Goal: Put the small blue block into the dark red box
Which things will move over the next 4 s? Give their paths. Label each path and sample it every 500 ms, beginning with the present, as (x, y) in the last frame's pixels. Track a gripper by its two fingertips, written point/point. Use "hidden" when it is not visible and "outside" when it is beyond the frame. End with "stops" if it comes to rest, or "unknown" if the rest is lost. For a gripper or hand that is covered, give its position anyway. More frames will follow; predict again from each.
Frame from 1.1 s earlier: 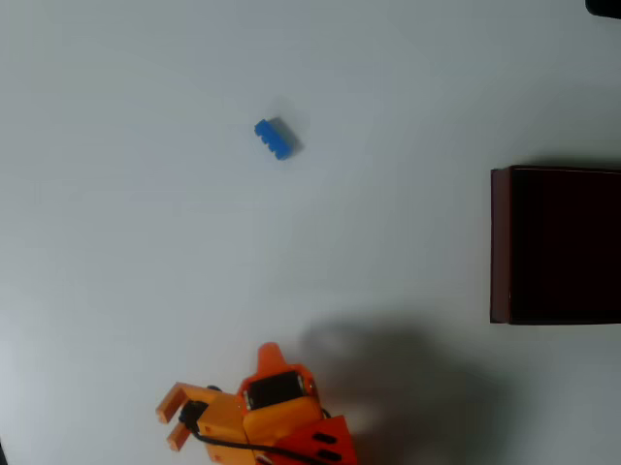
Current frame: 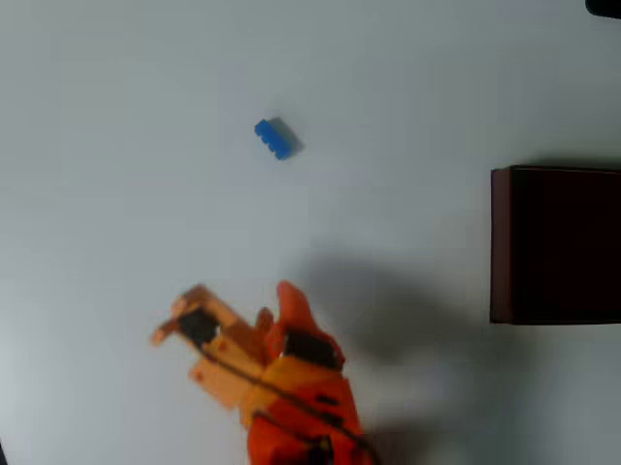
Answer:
orange robot gripper: (284, 282)/(265, 310) (287, 179)/(255, 206) (304, 142)/(264, 173) (293, 129)/(262, 157) (303, 125)/(279, 146) (312, 122)/(297, 136) (560, 238)/(541, 250) (544, 259)/(517, 274) (393, 274)/(383, 283)

